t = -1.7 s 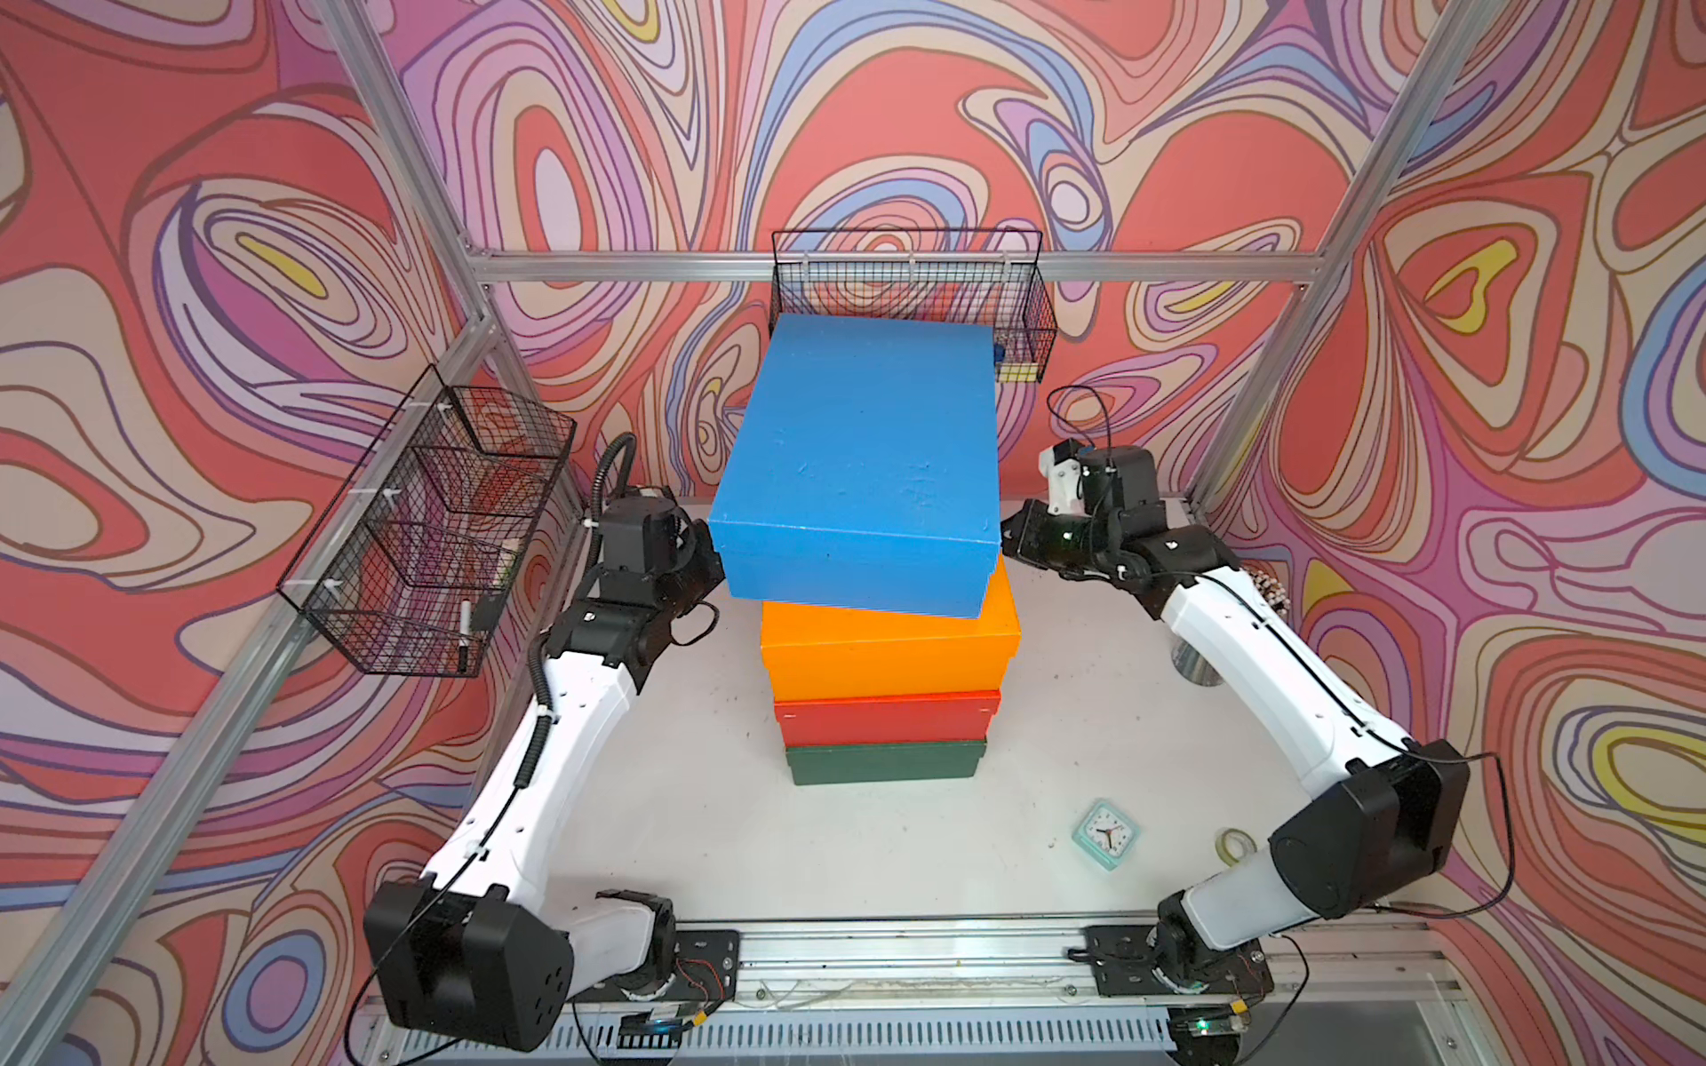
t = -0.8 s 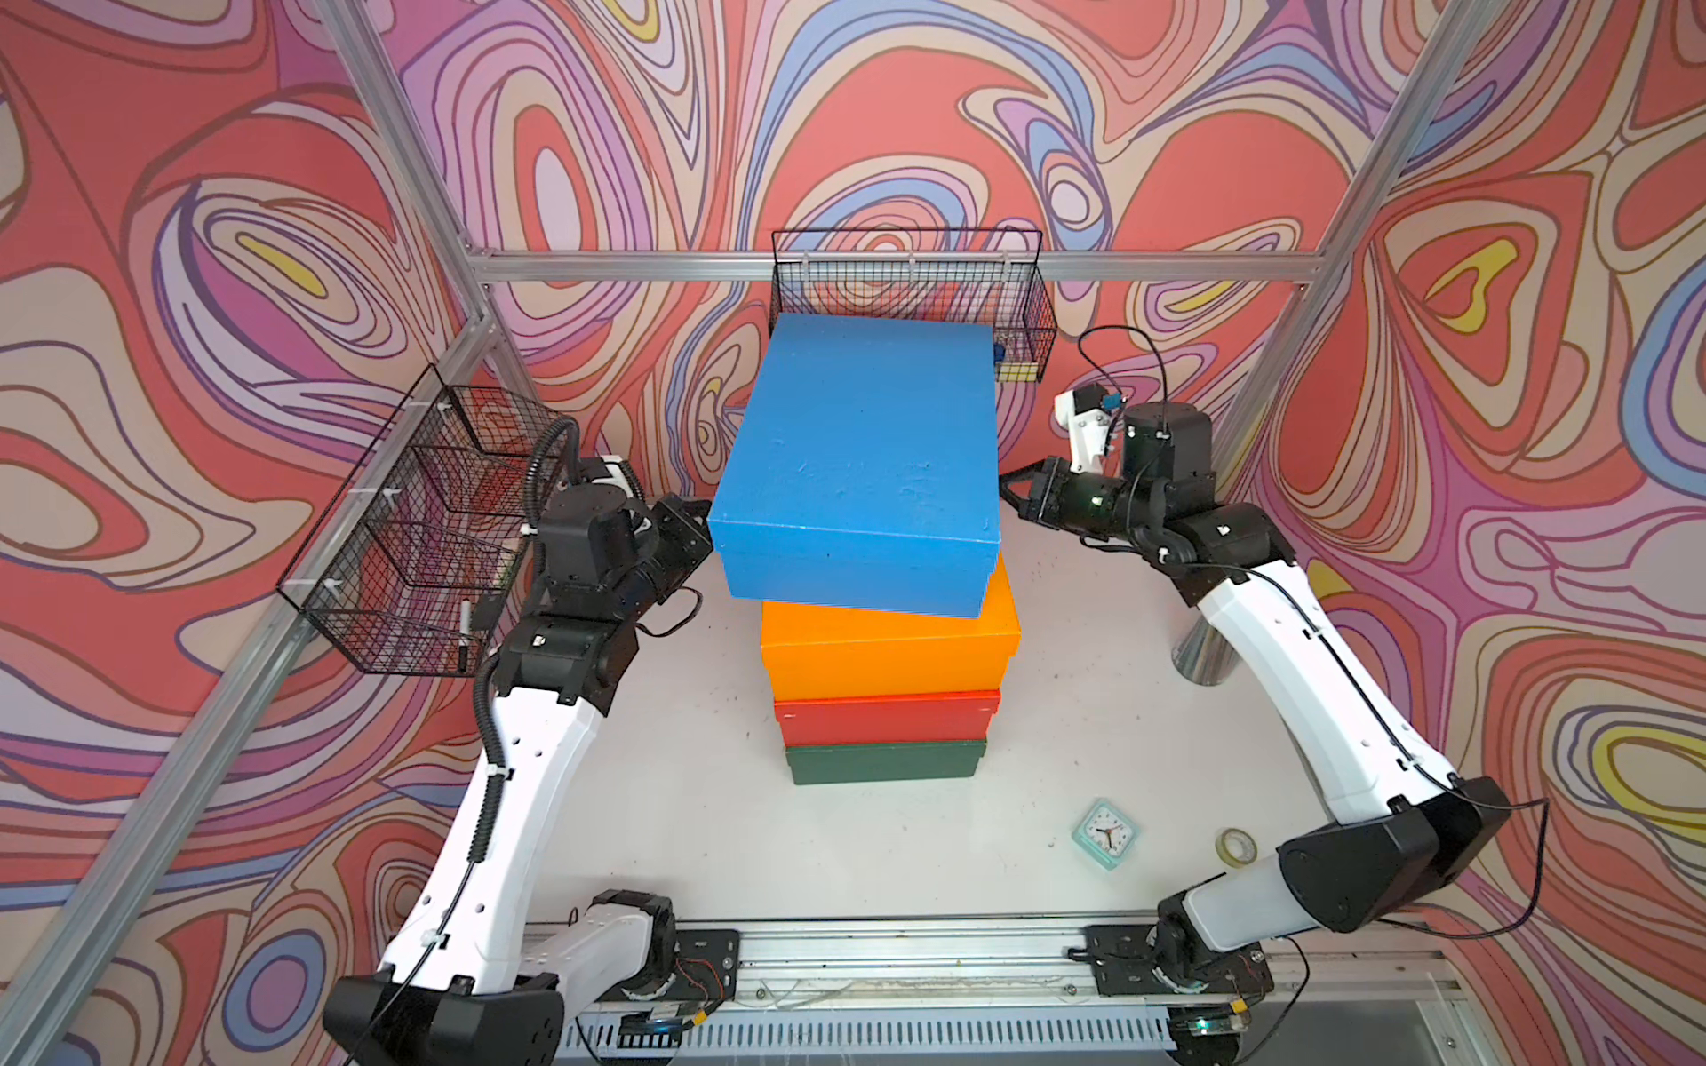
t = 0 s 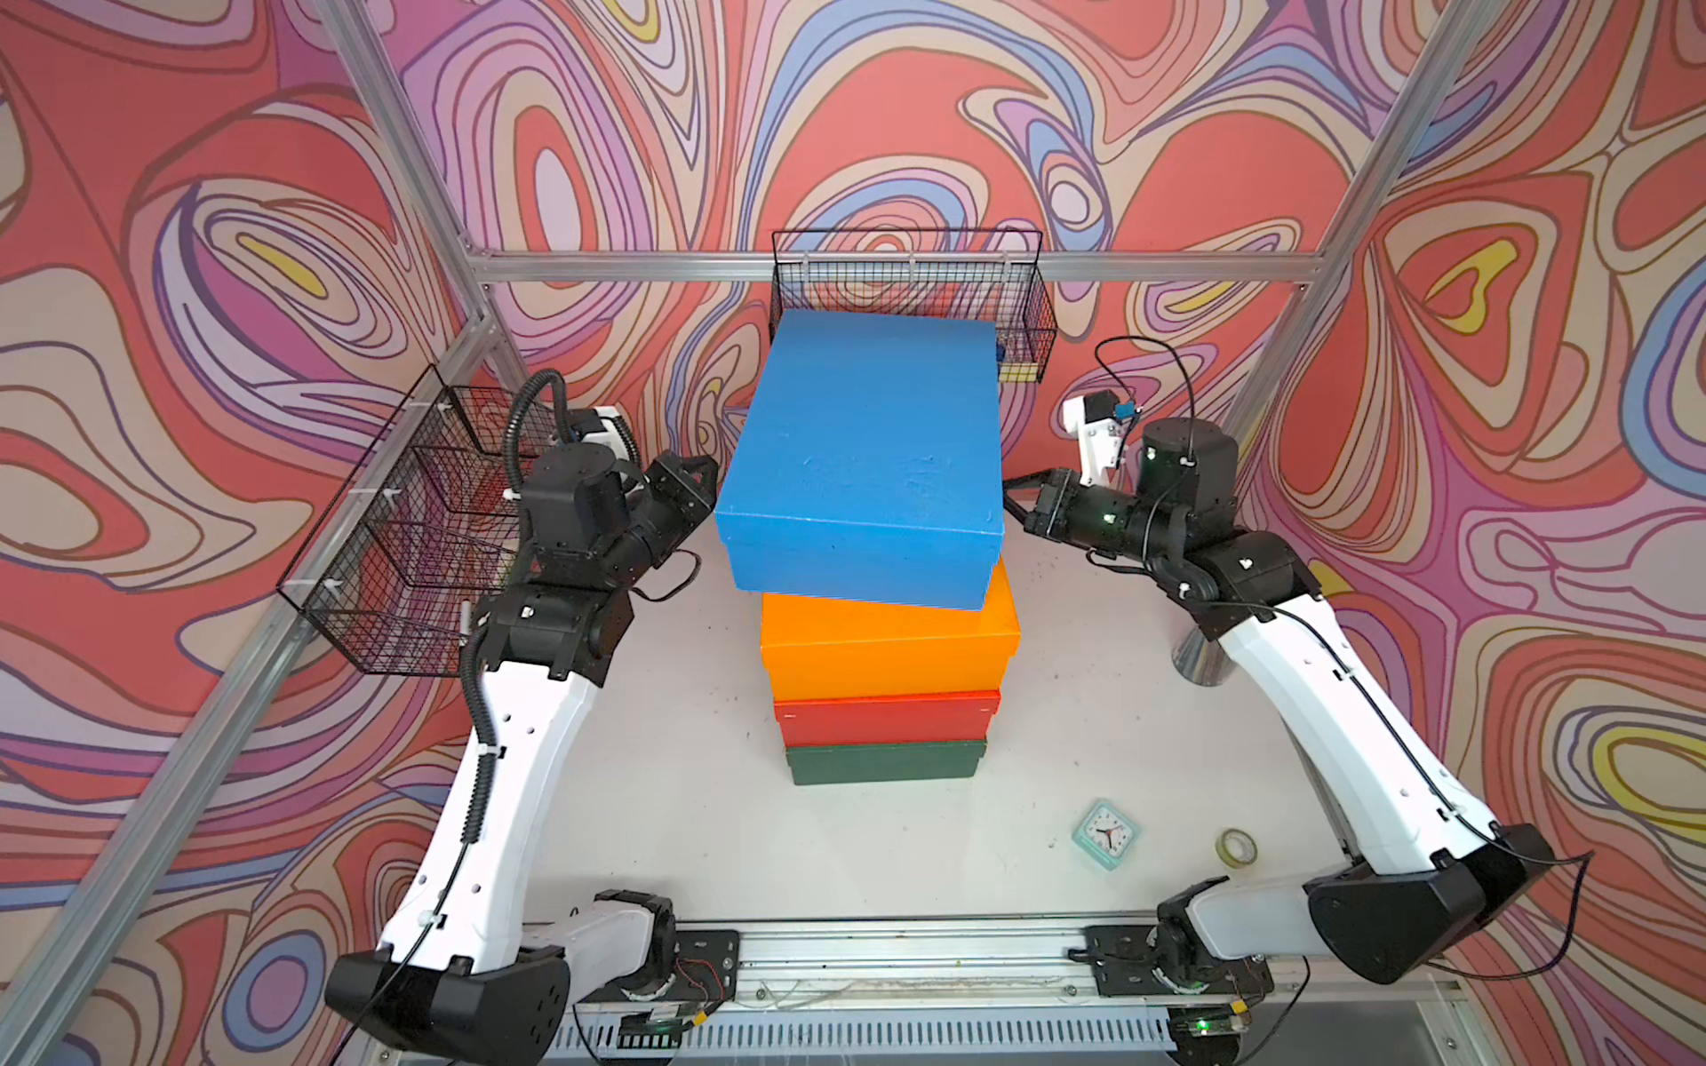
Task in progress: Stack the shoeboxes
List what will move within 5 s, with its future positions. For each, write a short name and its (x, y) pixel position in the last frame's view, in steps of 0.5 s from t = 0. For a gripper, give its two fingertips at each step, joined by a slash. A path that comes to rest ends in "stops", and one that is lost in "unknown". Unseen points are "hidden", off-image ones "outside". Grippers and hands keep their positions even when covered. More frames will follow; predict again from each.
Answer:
blue shoebox: (866, 464) (873, 466) (876, 468) (878, 470) (883, 472) (890, 473) (889, 480) stops
robot's left gripper: (712, 464)/(715, 460) (732, 479)/(734, 476) (747, 487)/(749, 484) (752, 503)/(755, 501) (757, 504)/(759, 502) (763, 509)/(765, 506) stops
robot's right gripper: (993, 488)/(994, 488) (990, 492)/(991, 492) (989, 489)/(990, 490) (1002, 487)/(1003, 488) (1004, 487)/(1005, 488) (1011, 484)/(1012, 484) (1012, 496)/(1013, 496) (1010, 498)/(1010, 498) (1010, 498)/(1010, 499) (1013, 505)/(1014, 506) (1021, 510)/(1021, 510)

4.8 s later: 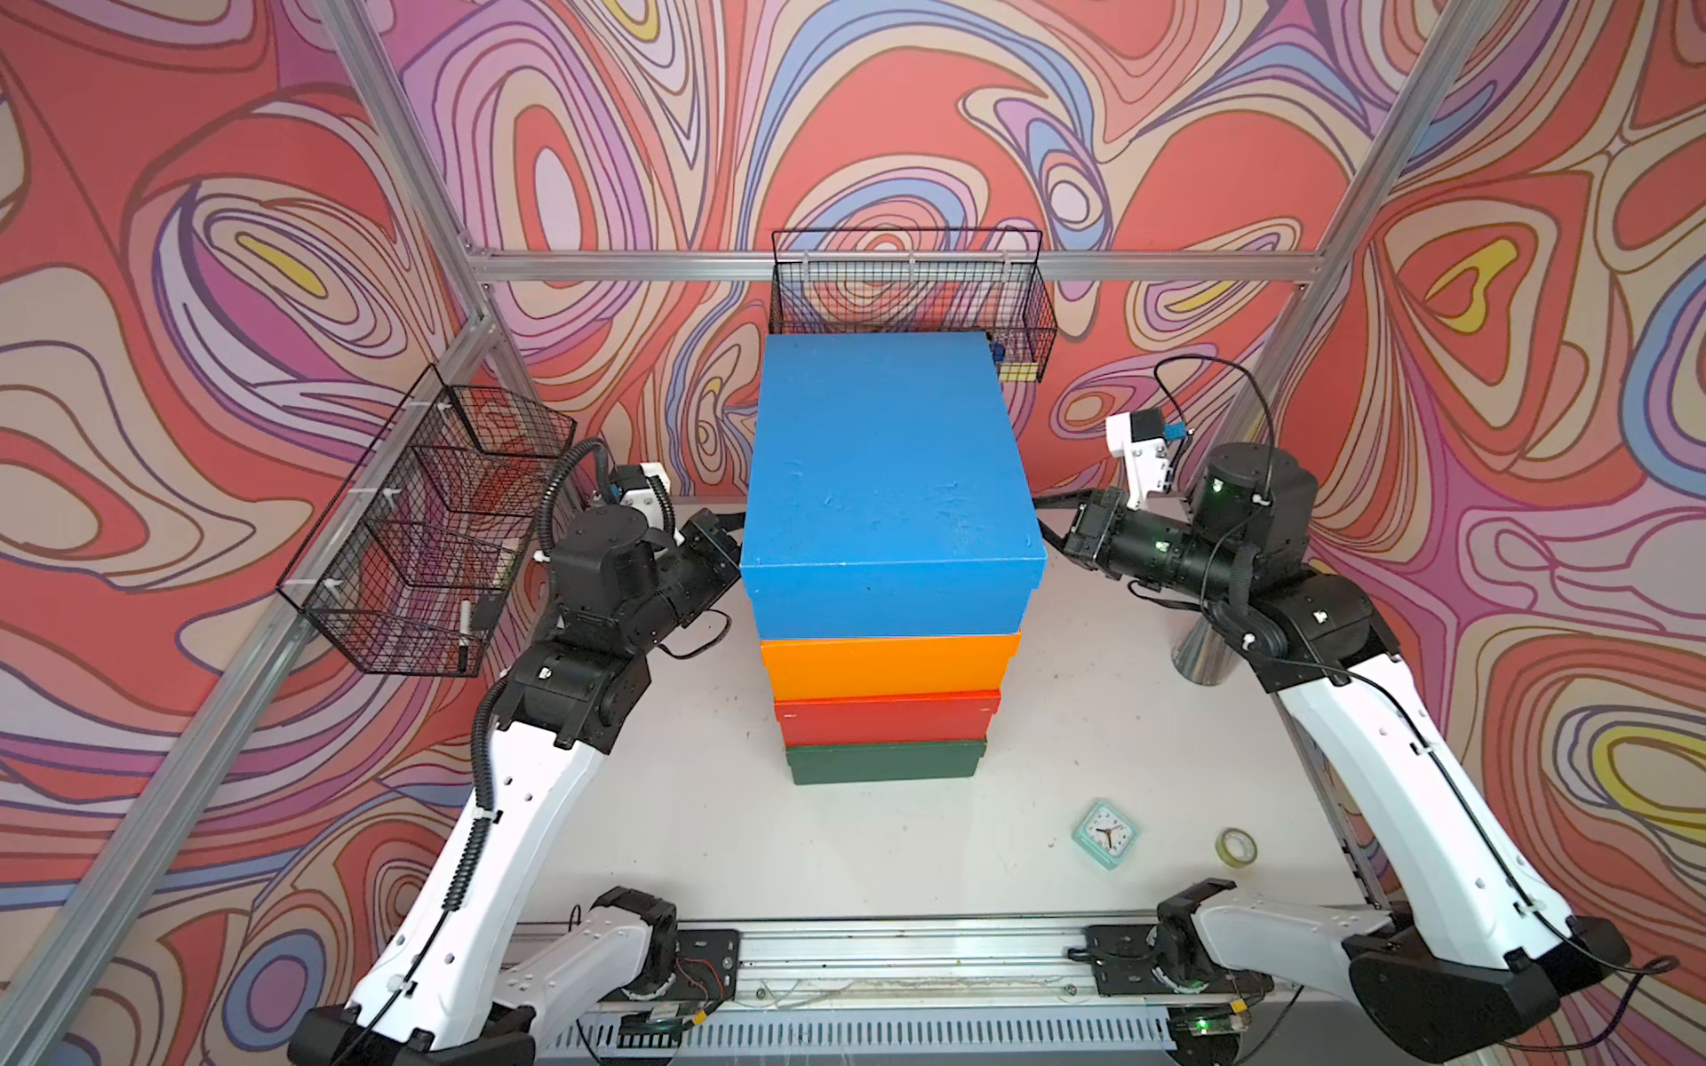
robot's left gripper: (758, 521)/(760, 518) (760, 525)/(762, 522) (717, 519)/(722, 515) (711, 512)/(715, 508) (730, 502)/(734, 497) (737, 489)/(740, 485) (748, 441)/(750, 437) (754, 428)/(756, 424) (764, 421)/(766, 417) (763, 423)/(765, 419) (723, 415)/(726, 411)
robot's right gripper: (1018, 507)/(1018, 507) (1027, 513)/(1027, 514) (1036, 512)/(1037, 512) (1004, 443)/(1004, 443) (972, 430)/(972, 431) (961, 432)/(961, 432) (976, 443)/(977, 443) (976, 449)/(977, 450) (976, 449)/(977, 450) (976, 449)/(977, 450) (999, 463)/(1000, 464)

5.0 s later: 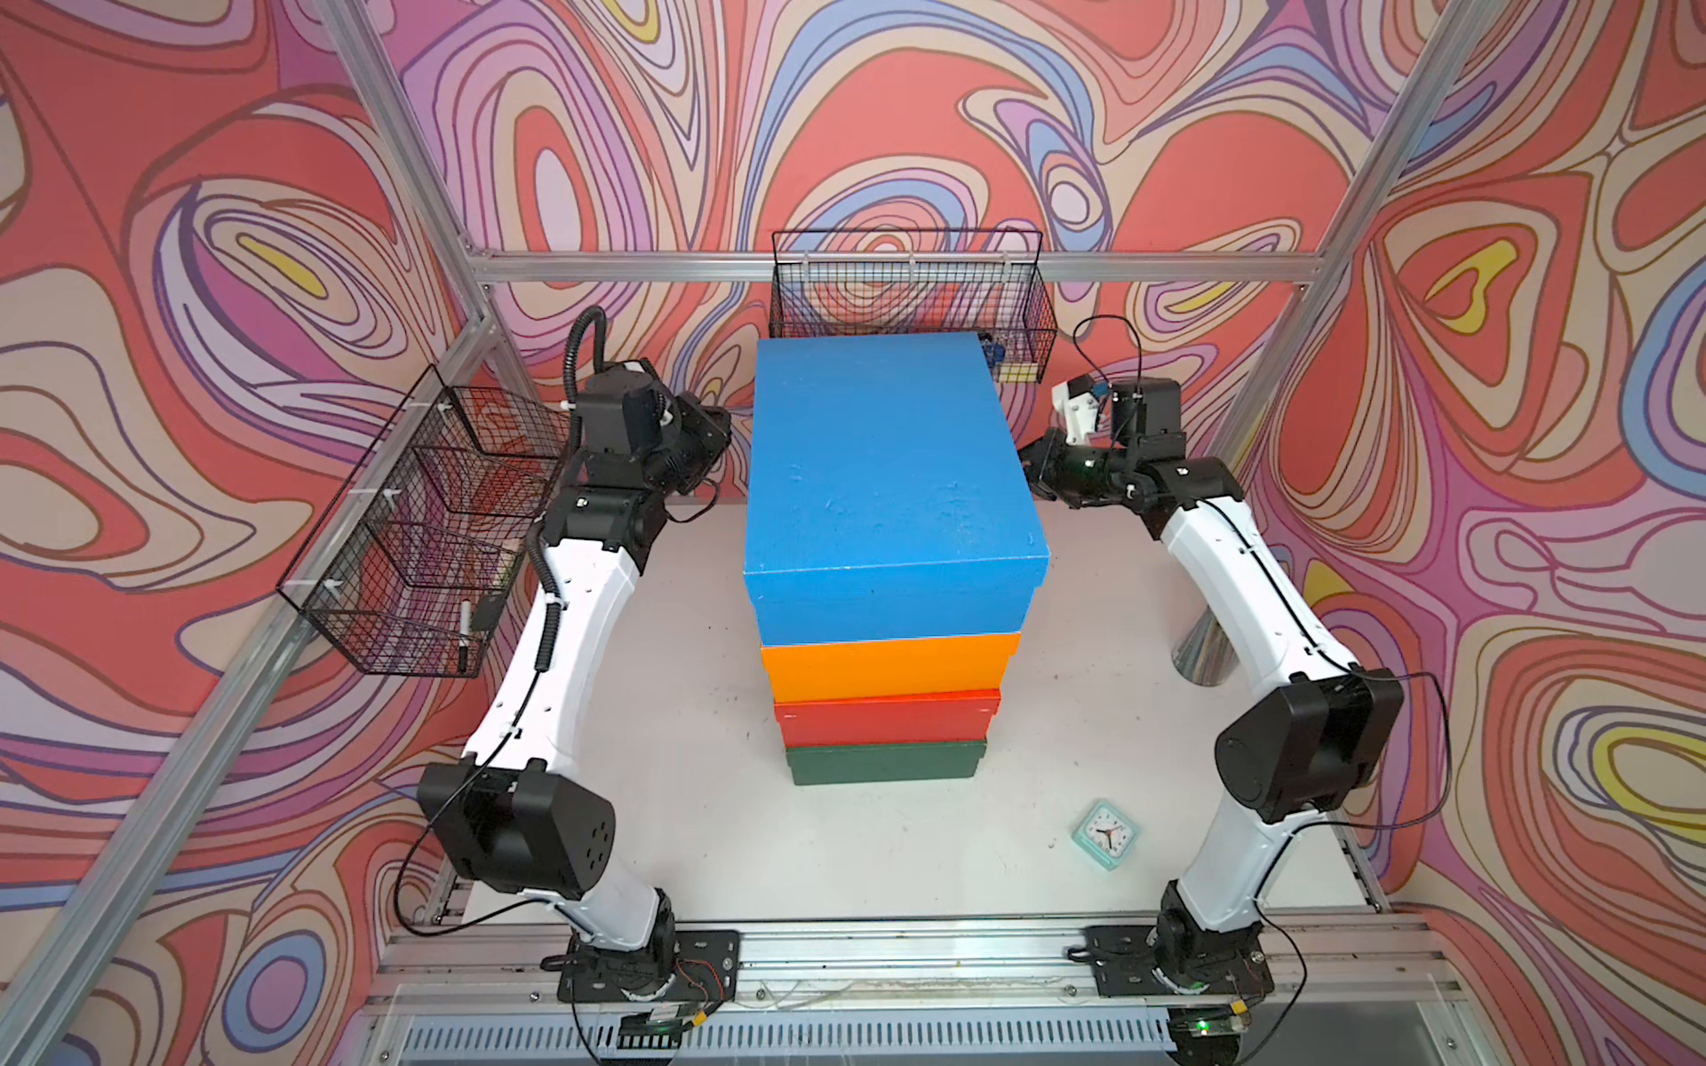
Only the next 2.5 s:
robot's left gripper: (723, 415)/(726, 411) (714, 471)/(717, 467) (685, 548)/(730, 506) (649, 619)/(709, 595) (626, 679)/(691, 659) (636, 665)/(700, 654)
robot's right gripper: (999, 463)/(1000, 464) (1040, 496)/(1041, 497) (1050, 530)/(1106, 549) (1059, 579)/(1119, 591) (1071, 613)/(1137, 615) (1084, 627)/(1149, 635)

